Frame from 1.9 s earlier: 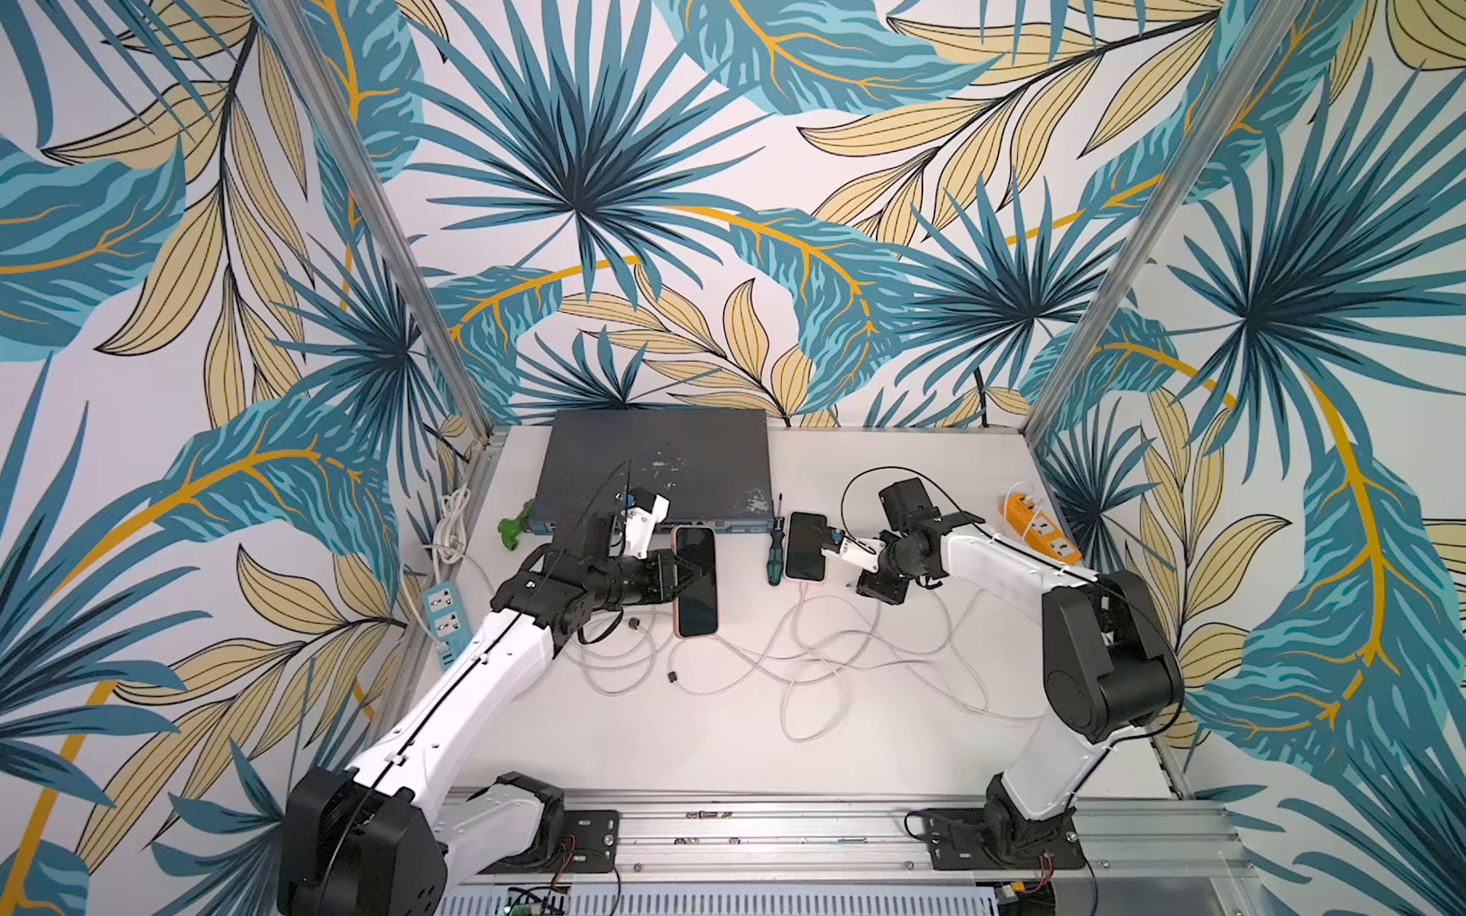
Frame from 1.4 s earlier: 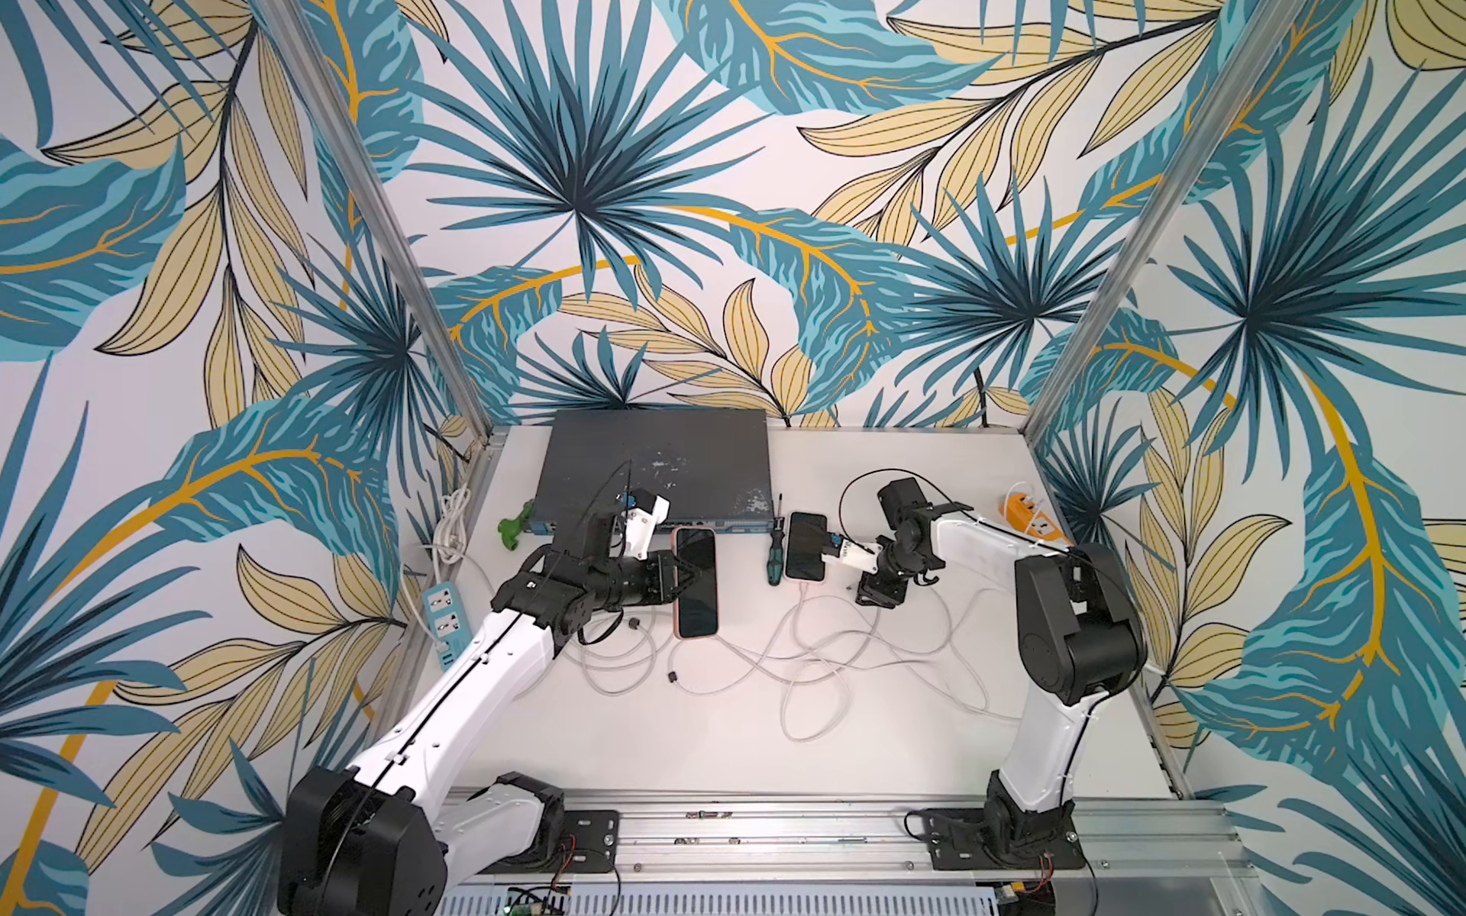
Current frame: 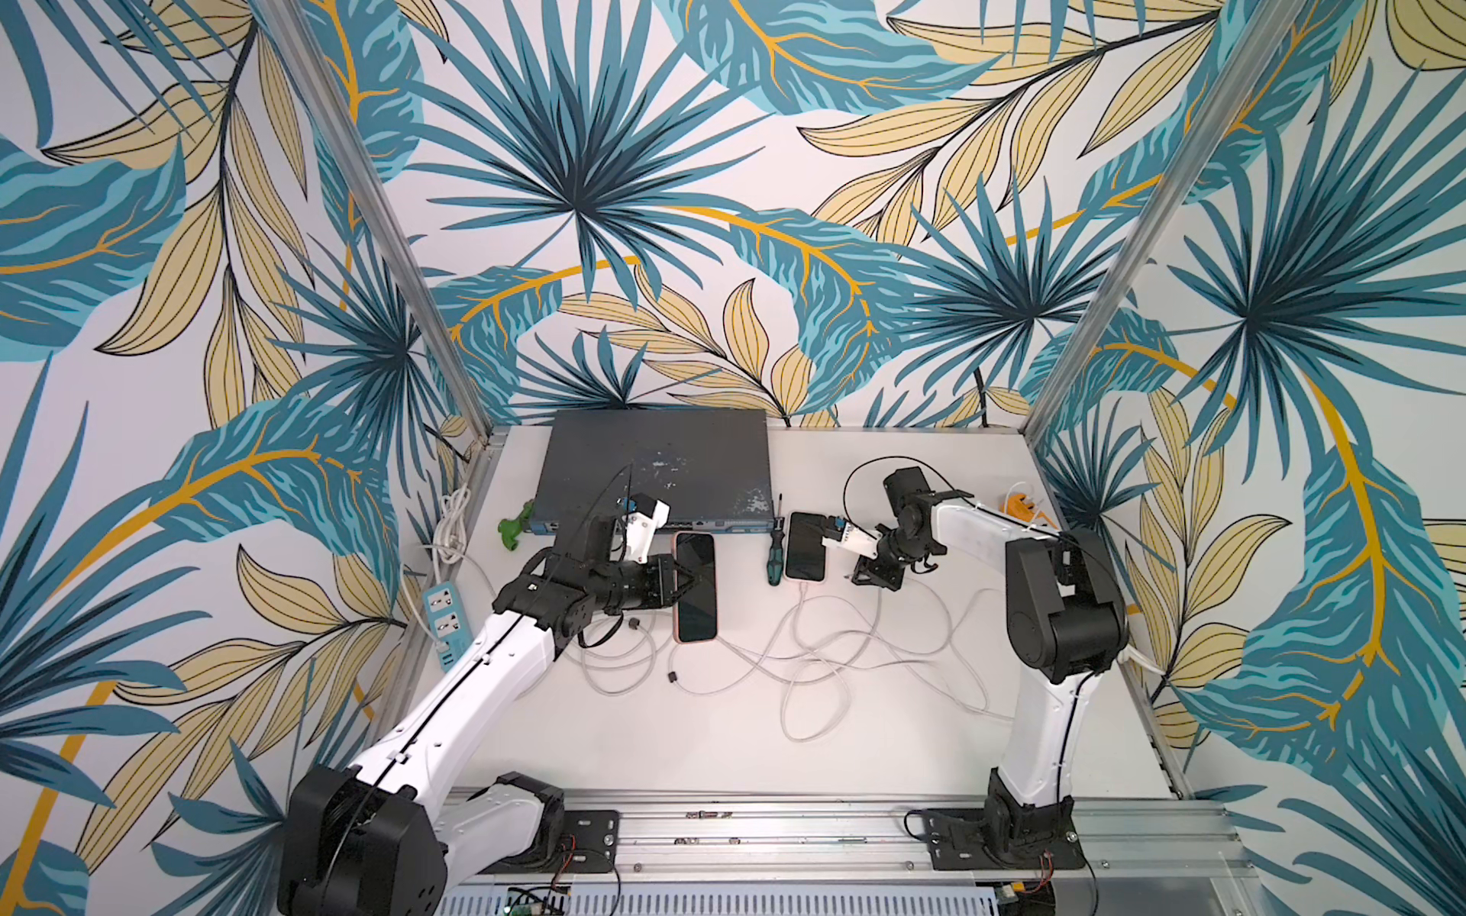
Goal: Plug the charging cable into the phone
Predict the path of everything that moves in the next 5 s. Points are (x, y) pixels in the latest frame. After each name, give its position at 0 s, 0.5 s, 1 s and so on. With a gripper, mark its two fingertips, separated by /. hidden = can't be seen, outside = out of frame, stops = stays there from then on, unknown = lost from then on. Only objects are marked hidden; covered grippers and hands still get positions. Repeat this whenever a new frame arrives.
phone in pink case: (696, 586) (696, 579) (705, 440) (729, 405) (739, 403) (741, 403) (742, 403) (743, 406) stops
thin pinkish charging cable: (889, 655) (893, 648) (906, 629) (890, 630) (875, 634) stops
left gripper: (694, 579)/(692, 589) (694, 572)/(692, 582) (707, 435)/(703, 446) (731, 396)/(727, 410) (739, 392)/(735, 406) (742, 392)/(737, 405) (744, 392)/(739, 405) (746, 394)/(741, 408) stops
right gripper: (847, 579)/(852, 584) (857, 545)/(861, 550) (861, 470)/(863, 474) (801, 476)/(801, 480) (770, 487)/(770, 493) stops

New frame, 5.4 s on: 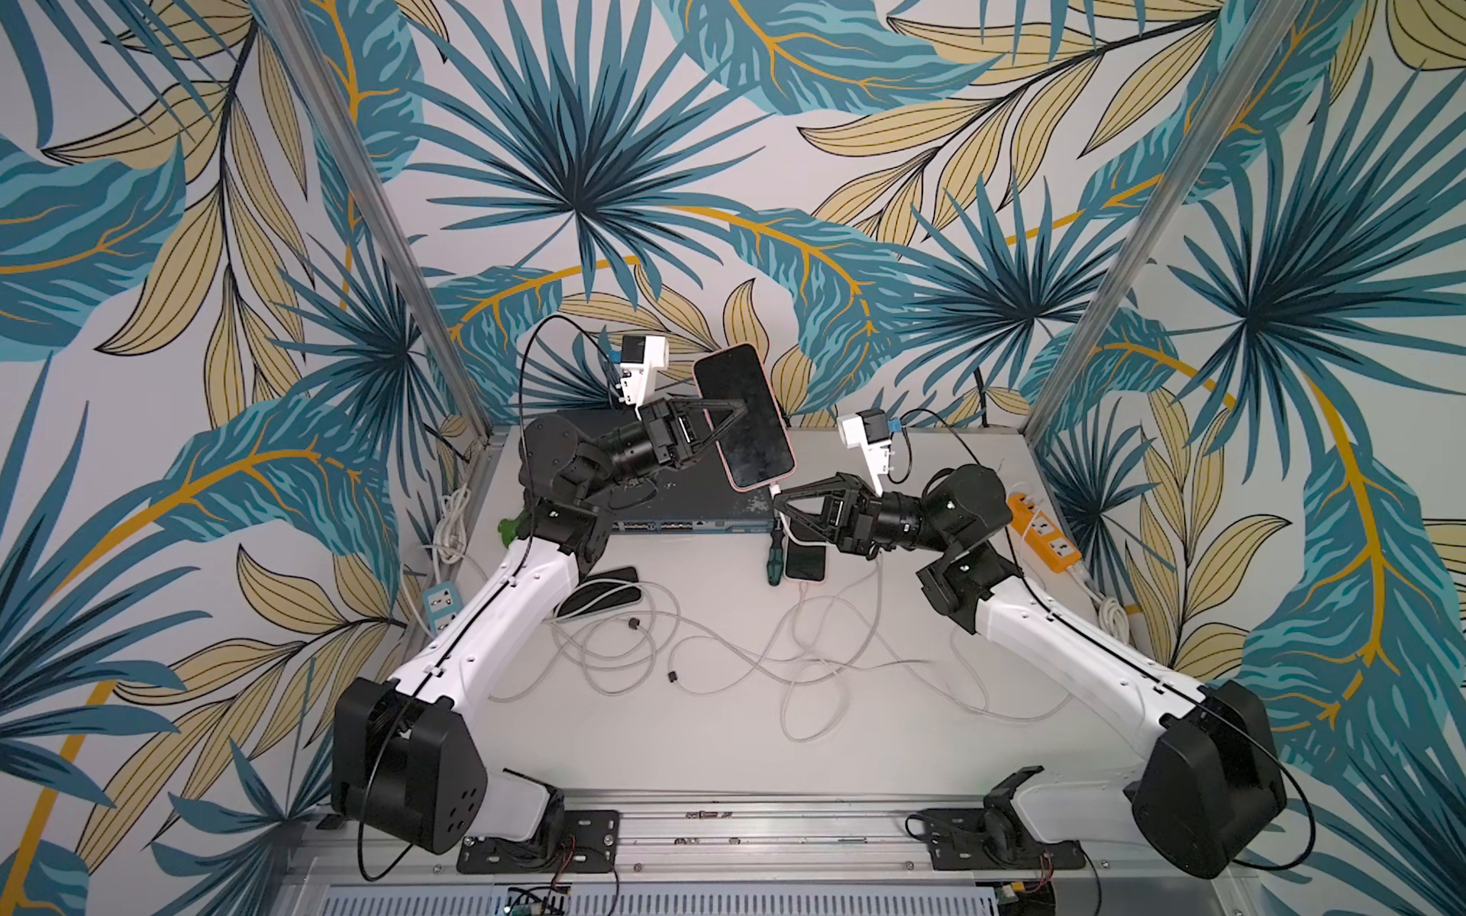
phone in pink case: (744, 417) (744, 417) (744, 412) (744, 414) (744, 414) (744, 414) (746, 414) (745, 423) (744, 455) (743, 495) (735, 554)
left gripper: (744, 405)/(740, 419) (744, 405)/(740, 419) (747, 401)/(742, 414) (747, 403)/(742, 417) (747, 403)/(742, 417) (747, 403)/(742, 417) (748, 405)/(744, 419) (747, 414)/(743, 427) (745, 447)/(740, 460) (742, 488)/(737, 500) (731, 545)/(726, 557)
right gripper: (774, 497)/(774, 504) (774, 495)/(774, 502) (774, 495)/(774, 502) (774, 495)/(774, 502) (774, 495)/(774, 502) (772, 495)/(772, 502) (772, 495)/(772, 502) (770, 500)/(770, 507) (795, 502)/(792, 510) (829, 503)/(823, 513) (851, 511)/(842, 522)

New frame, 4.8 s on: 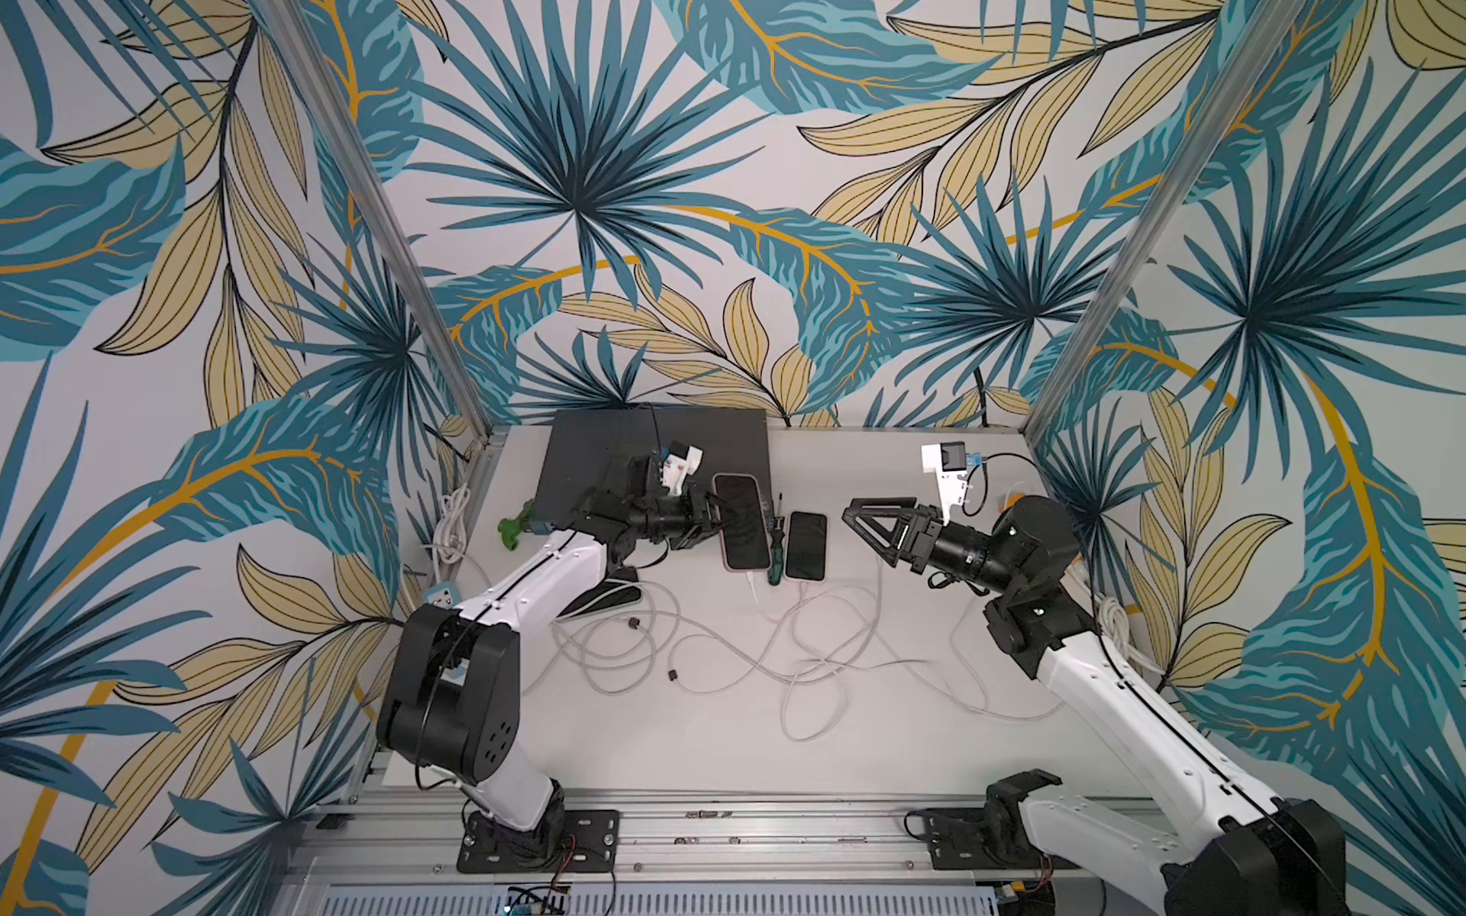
phone in pink case: (742, 522) (726, 591) stops
left gripper: (740, 515)/(735, 527) (724, 577)/(717, 591) (712, 552)/(701, 579) (647, 552)/(583, 571) (635, 560)/(572, 575) (630, 568)/(567, 582) (630, 580)/(564, 598) (630, 594)/(556, 622) (632, 595)/(558, 633) (634, 600)/(559, 653) (633, 588)/(561, 632)
right gripper: (852, 504)/(843, 515) (847, 529)/(841, 538) (847, 538)/(841, 547) (839, 539)/(834, 548) (840, 550)/(835, 559) (843, 556)/(838, 566) stops

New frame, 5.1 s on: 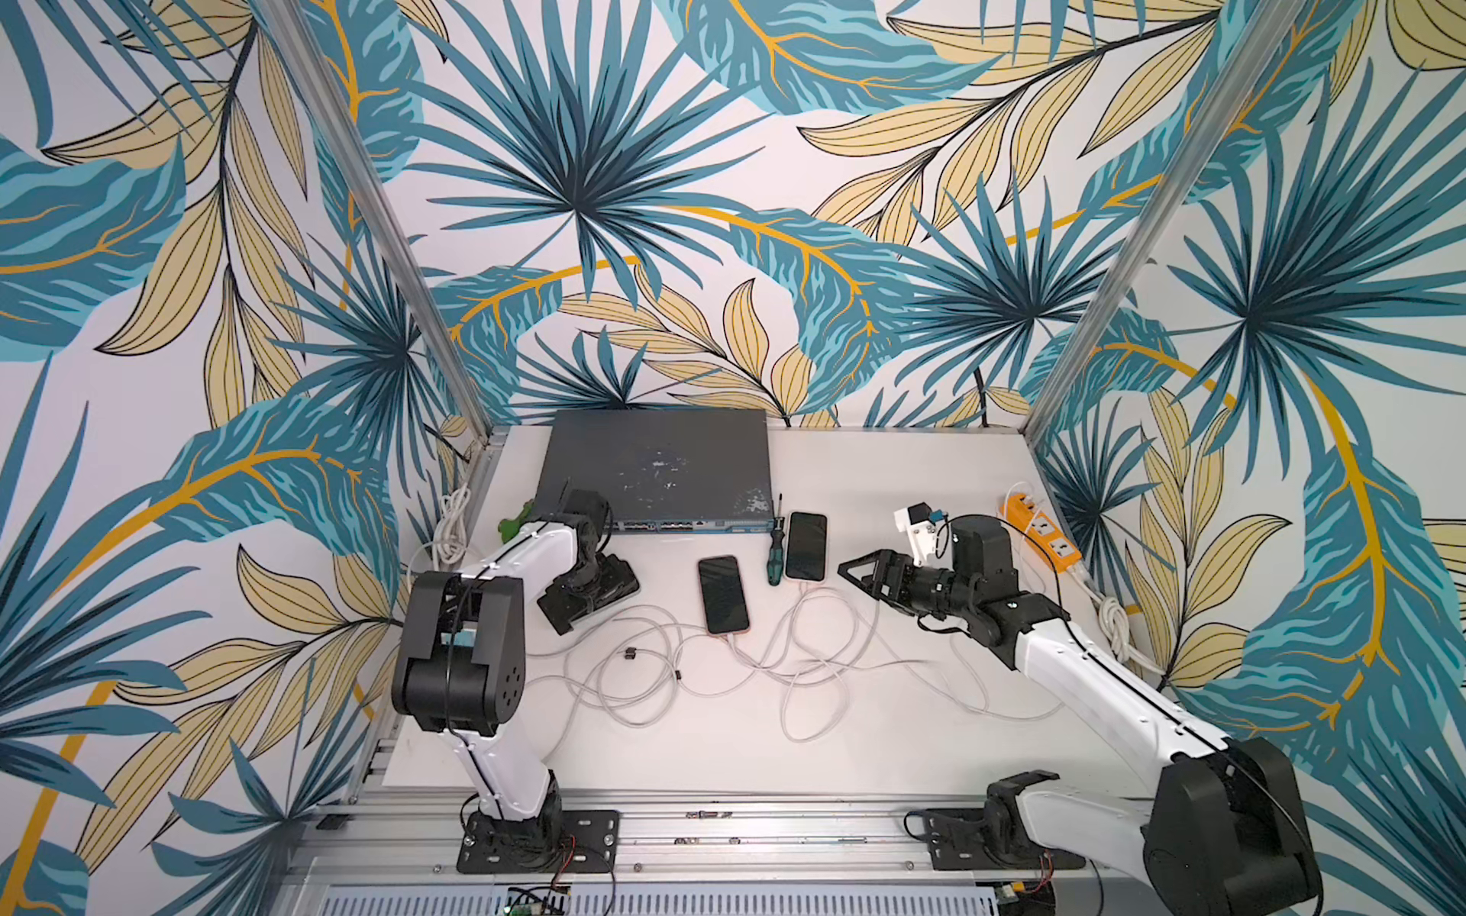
left gripper: (632, 586)/(561, 630) (621, 569)/(554, 609) (624, 547)/(550, 564) (631, 589)/(559, 627) (625, 587)/(557, 639) (610, 567)/(550, 622) (609, 570)/(550, 631) (618, 579)/(558, 638) (616, 569)/(560, 627) (614, 559)/(562, 614) (612, 550)/(564, 602)

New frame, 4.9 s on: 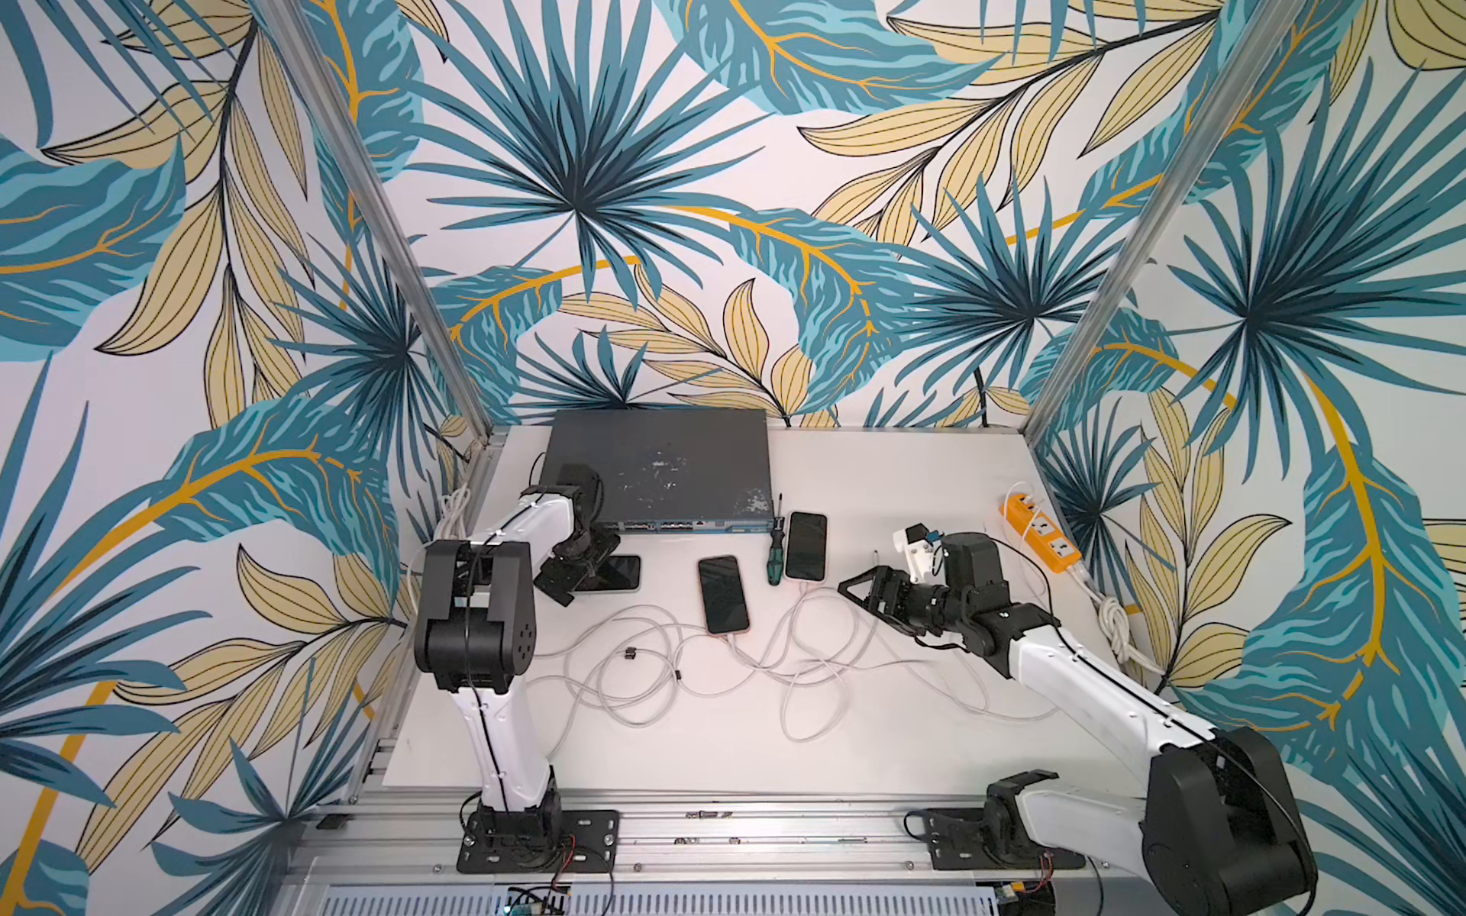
phone in pale mint case: (595, 572) (595, 572) (595, 572) (595, 573) (595, 575) (597, 569) (616, 526) (686, 520) (722, 538) (717, 538) (730, 544)
left gripper: (612, 550)/(564, 602) (615, 545)/(570, 601) (615, 544)/(579, 600) (614, 545)/(586, 602) (614, 547)/(586, 602) (615, 541)/(586, 591) (634, 500)/(598, 548) (705, 501)/(659, 528) (740, 515)/(694, 538) (738, 518)/(692, 536) (748, 523)/(702, 544)
right gripper: (841, 582)/(836, 591) (841, 583)/(836, 592) (842, 587)/(837, 596) (843, 591)/(839, 600) (845, 591)/(840, 600) (843, 585)/(839, 594) (834, 558)/(830, 567) (796, 522)/(791, 533) (758, 520)/(754, 531) (747, 529)/(742, 540) (743, 558)/(741, 570)

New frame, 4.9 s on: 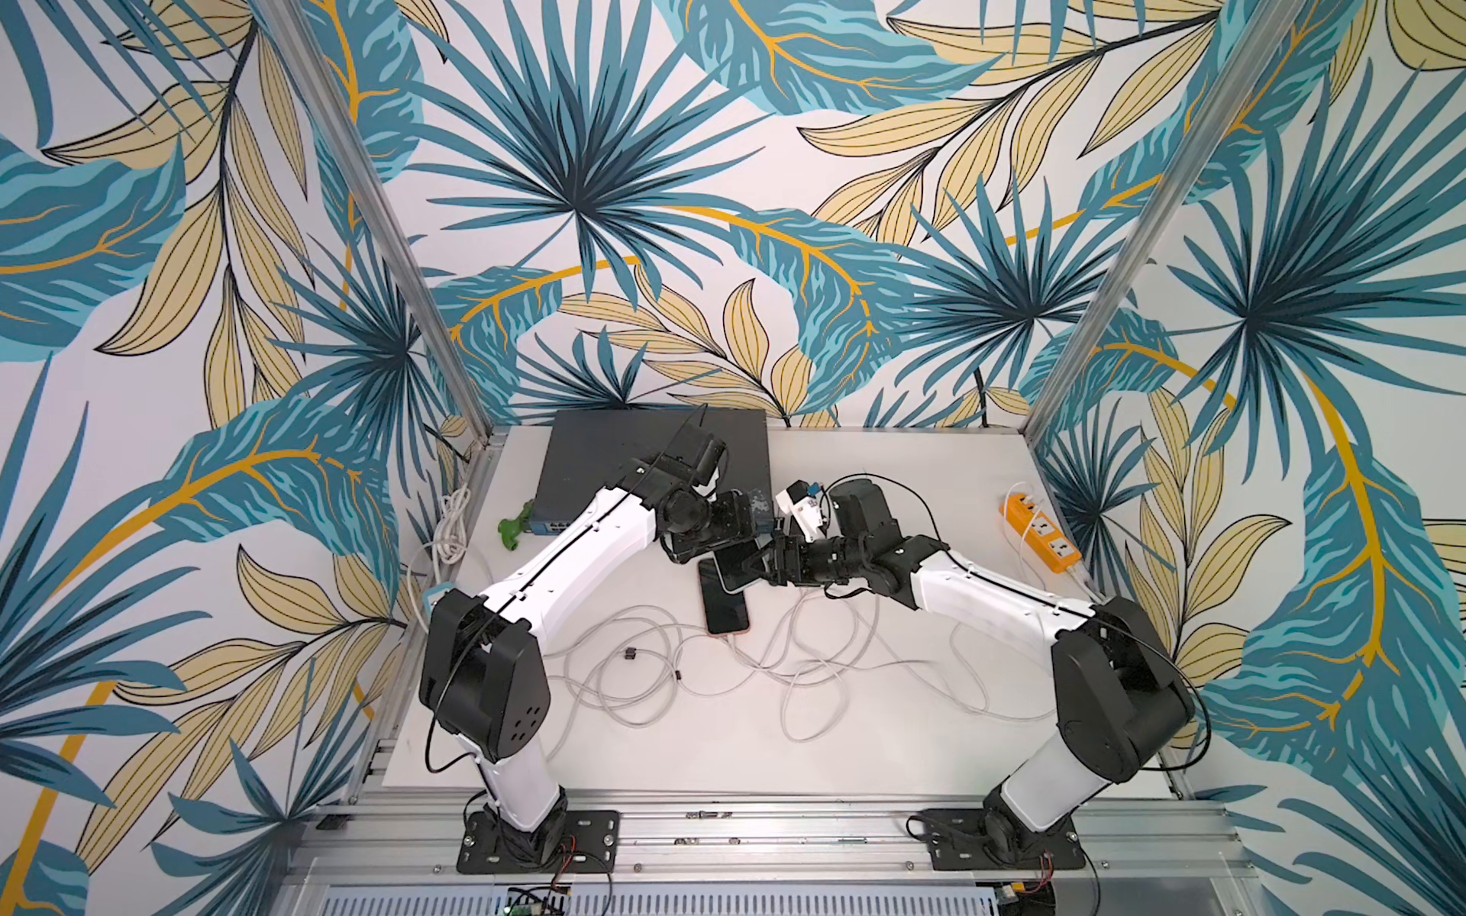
phone in pale mint case: (728, 543) (735, 547) (747, 540) (753, 511) (746, 504) (726, 505) (691, 513) (682, 541) stops
left gripper: (747, 522)/(701, 543) (754, 529)/(708, 550) (725, 500)/(715, 531) (732, 515)/(728, 532) (748, 498)/(744, 510) (728, 494)/(723, 505) (685, 506)/(682, 517) (680, 531)/(676, 543) stops
right gripper: (742, 559)/(740, 570) (747, 556)/(744, 568) (754, 549)/(754, 560) (761, 525)/(763, 535) (759, 516)/(761, 527) (795, 501)/(795, 512) (852, 521)/(853, 532) (875, 570)/(900, 578) (867, 562)/(898, 564) (867, 560)/(894, 560) (870, 558)/(887, 558)

